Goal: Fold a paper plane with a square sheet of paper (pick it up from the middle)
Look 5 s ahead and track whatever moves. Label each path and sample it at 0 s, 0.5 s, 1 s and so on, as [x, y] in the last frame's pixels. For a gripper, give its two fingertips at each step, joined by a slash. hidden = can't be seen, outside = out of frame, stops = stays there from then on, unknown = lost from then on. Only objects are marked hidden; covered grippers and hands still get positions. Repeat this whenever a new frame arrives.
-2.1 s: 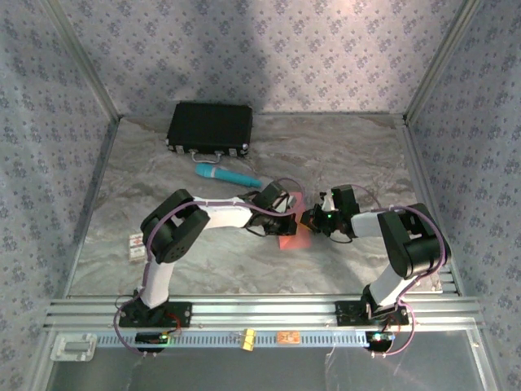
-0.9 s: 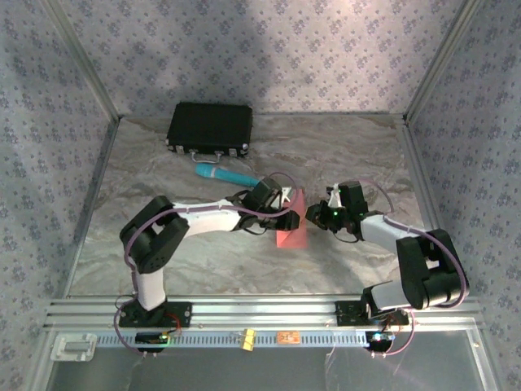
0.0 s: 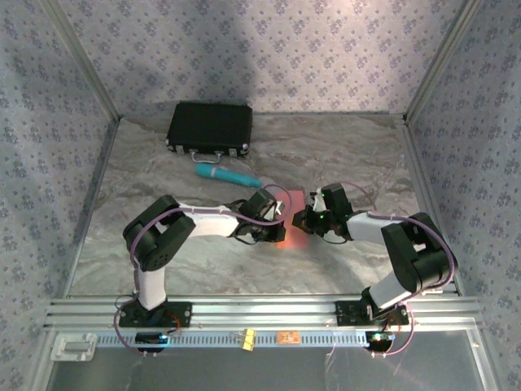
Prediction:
pink folded paper sheet: [291, 220] [291, 220] [291, 220] [292, 219] [292, 218] [293, 220] [296, 232] stops
robot's left gripper: [284, 238]/[284, 238] [283, 238]/[284, 238] [281, 244]/[281, 244] [278, 239]/[280, 239] [285, 206]/[287, 206] [282, 213]/[282, 213] [284, 225]/[285, 225] stops
robot's right gripper: [291, 223]/[291, 223] [293, 225]/[293, 225] [293, 225]/[293, 225] [294, 224]/[295, 224] [303, 221]/[305, 222] [302, 228]/[307, 232] [302, 234]/[312, 241] [300, 243]/[313, 251] [297, 246]/[310, 255] [296, 232]/[306, 241] [298, 227]/[305, 234]

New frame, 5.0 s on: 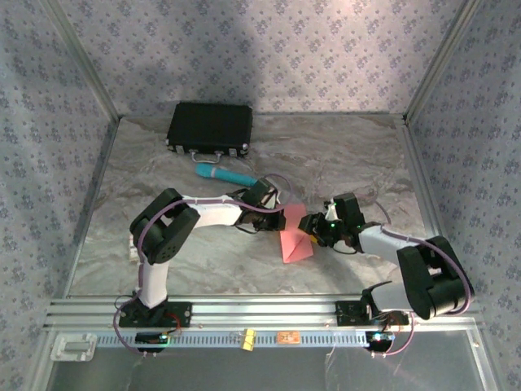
pink folded paper sheet: [296, 233] [296, 233] [297, 229] [298, 224] [304, 223] [312, 223] [286, 226] [279, 227] stops
robot's left gripper: [283, 227]/[284, 227] [283, 227]/[284, 227] [283, 227]/[284, 227] [272, 221]/[282, 220] [235, 209]/[251, 206] [199, 212]/[218, 205] [182, 215]/[202, 205] [196, 219]/[217, 210] [219, 222]/[238, 215] [234, 220]/[251, 213] [255, 222]/[267, 217]
robot's right gripper: [298, 227]/[305, 234] [301, 229]/[305, 233] [302, 230]/[303, 232] [302, 229]/[302, 229] [311, 209]/[312, 209] [320, 212]/[320, 212] [269, 227]/[273, 224] [286, 216]/[288, 216] [287, 229]/[288, 230] [289, 236]/[290, 236] [289, 235]/[289, 235]

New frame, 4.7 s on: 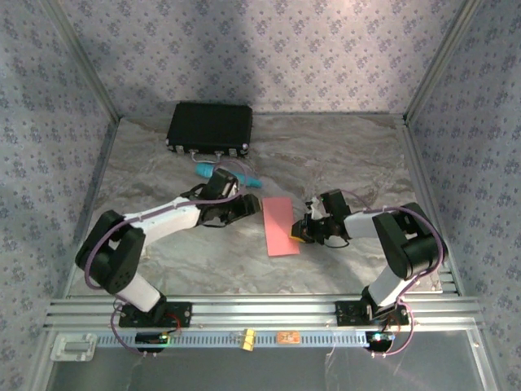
robot's left gripper: [243, 215]/[258, 208] [260, 223]/[270, 219] [265, 225]/[274, 221] [265, 227]/[273, 223] [266, 227]/[272, 224] [267, 227]/[271, 226] [269, 225]/[269, 225] [265, 223]/[265, 223] stops
robot's right gripper: [289, 235]/[290, 236] [289, 235]/[289, 235] [289, 235]/[289, 235] [289, 235]/[289, 235] [289, 235]/[289, 235] [289, 235]/[289, 235] [288, 234]/[289, 235] [289, 225]/[301, 228] [269, 249]/[280, 236] [262, 252]/[271, 239] [267, 241]/[271, 238]

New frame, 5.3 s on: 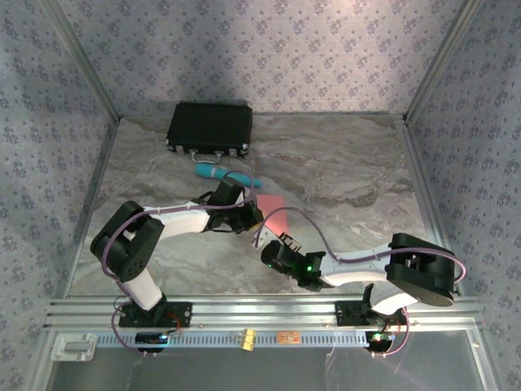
robot's left gripper: [262, 222]/[263, 221] [242, 214]/[255, 207] [246, 212]/[253, 209] [260, 206]/[264, 205] [265, 207]/[268, 206] [271, 210]/[273, 209] [271, 216]/[273, 215] stops

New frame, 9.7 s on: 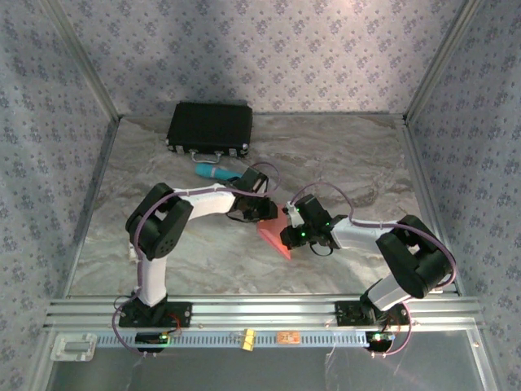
robot's left gripper: [268, 218]/[275, 217] [250, 211]/[258, 209] [258, 207]/[262, 206] [266, 213]/[269, 212] [270, 213]/[272, 212] [269, 213]/[272, 212] [269, 213]/[272, 212] [269, 213]/[272, 212] [269, 213]/[272, 212] [269, 212]/[272, 212] [262, 200]/[268, 198]

